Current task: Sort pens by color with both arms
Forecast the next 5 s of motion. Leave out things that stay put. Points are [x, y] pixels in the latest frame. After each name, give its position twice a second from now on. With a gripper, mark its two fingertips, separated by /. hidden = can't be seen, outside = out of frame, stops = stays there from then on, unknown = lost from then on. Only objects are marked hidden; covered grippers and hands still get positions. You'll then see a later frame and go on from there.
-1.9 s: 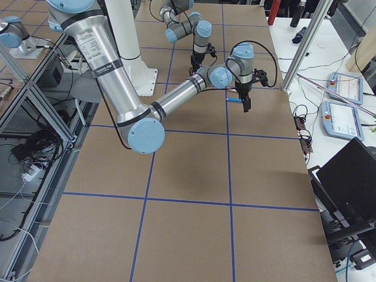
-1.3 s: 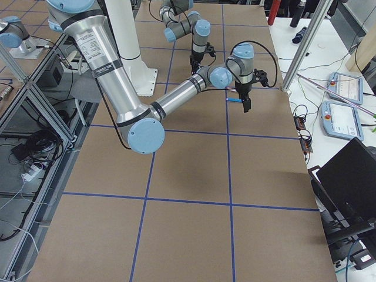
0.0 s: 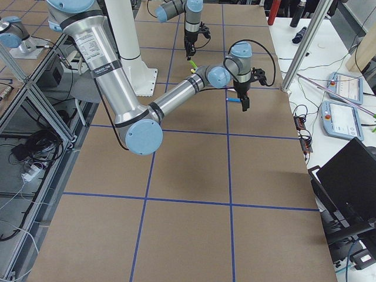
green pen: [195, 66] [205, 58] [212, 53] hidden hidden hidden hidden hidden hidden [239, 82] [239, 82]
robot's left gripper: [188, 59]/[189, 61] [194, 50]/[194, 52] [207, 46]/[207, 47] [225, 51]/[225, 52] [242, 58]/[241, 59] [245, 64]/[244, 65] [236, 72]/[235, 74] [233, 76]/[232, 77] [235, 71]/[232, 78] [237, 60]/[234, 67] [236, 37]/[233, 44]
robot's right gripper: [240, 98]/[244, 111] [239, 98]/[244, 111] [239, 99]/[244, 111] [239, 99]/[244, 111] [239, 99]/[244, 111] [239, 99]/[243, 111] [239, 99]/[243, 111] [239, 99]/[243, 111] [239, 97]/[243, 110] [239, 92]/[241, 104] [232, 78]/[233, 90]

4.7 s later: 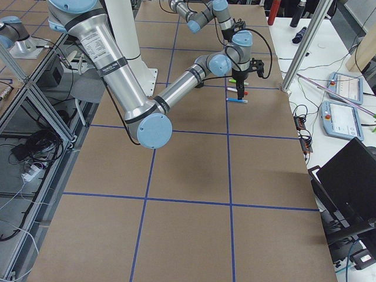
yellow pen: hidden hidden hidden [197, 76] [197, 76] [197, 76] [197, 76] [198, 76] [198, 75] [201, 65] [215, 61]
robot's left gripper: [237, 50]/[234, 57] [238, 25]/[234, 33] [241, 15]/[236, 22] [237, 15]/[232, 21] stops
robot's right gripper: [237, 86]/[239, 99] [226, 71]/[227, 82] [208, 62]/[210, 72] [201, 59]/[203, 67] [195, 63]/[197, 68] [193, 68]/[194, 71] [192, 70]/[193, 73] [192, 71]/[193, 73] [192, 70]/[192, 71] [195, 59]/[196, 60] [206, 46]/[206, 48]

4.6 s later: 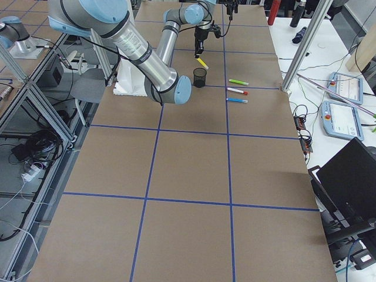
yellow pen: [202, 63] [218, 61] [234, 59] [249, 57] [245, 63] [244, 67] [243, 71] [242, 74] stops
robot's left gripper: [236, 14]/[231, 20] [235, 14]/[230, 20] [235, 14]/[230, 20] [239, 9]/[234, 15] [244, 3]/[239, 9] [244, 3]/[239, 9] [244, 3]/[239, 9] [243, 2]/[238, 8] [241, 2]/[235, 8] stops
robot's right gripper: [196, 56]/[197, 58] [208, 45]/[208, 47] [223, 44]/[222, 46] [241, 50]/[240, 51] [238, 59]/[237, 61] [232, 65]/[232, 66] [235, 66]/[234, 68] [237, 63]/[236, 67] [239, 52]/[237, 60] [248, 46]/[246, 54] [254, 64]/[254, 74]

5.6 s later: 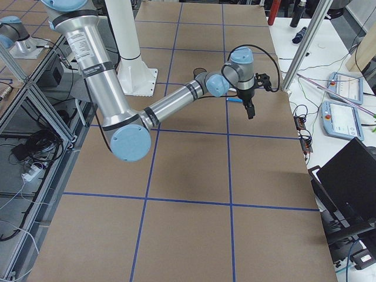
robot's left gripper: outside/[236, 2] outside outside outside outside stops
robot's right gripper: [245, 108]/[250, 121] [230, 157]/[239, 175] [215, 192]/[221, 216] [217, 189]/[221, 213] [216, 189]/[220, 211] [210, 193]/[214, 215] [214, 173]/[217, 194] [208, 174]/[210, 195] [203, 178]/[204, 199] stops

